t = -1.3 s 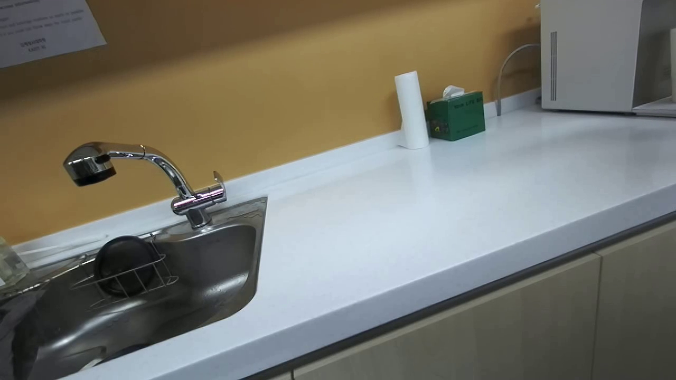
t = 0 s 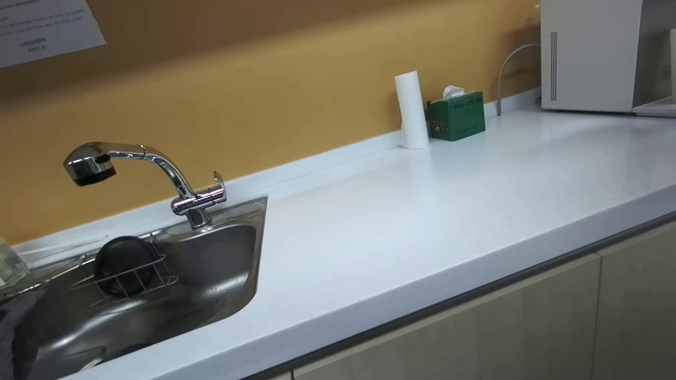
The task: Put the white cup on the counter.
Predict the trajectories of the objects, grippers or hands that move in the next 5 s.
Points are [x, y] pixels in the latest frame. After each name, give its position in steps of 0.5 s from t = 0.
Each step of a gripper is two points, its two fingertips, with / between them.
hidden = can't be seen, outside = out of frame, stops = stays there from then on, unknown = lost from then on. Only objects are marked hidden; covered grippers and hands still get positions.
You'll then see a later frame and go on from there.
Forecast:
white cup: [675, 66] [675, 66] [675, 66] [675, 66] hidden [675, 70] [675, 76] [658, 85] [628, 96] [612, 104] [610, 105]
black gripper: outside outside [673, 43]/[675, 36] [673, 48]/[675, 40] [673, 55]/[675, 46] [672, 59]/[675, 50] [672, 66]/[675, 56] [651, 75]/[667, 64] [616, 86]/[651, 75] [592, 89]/[643, 78] [592, 93]/[645, 81]

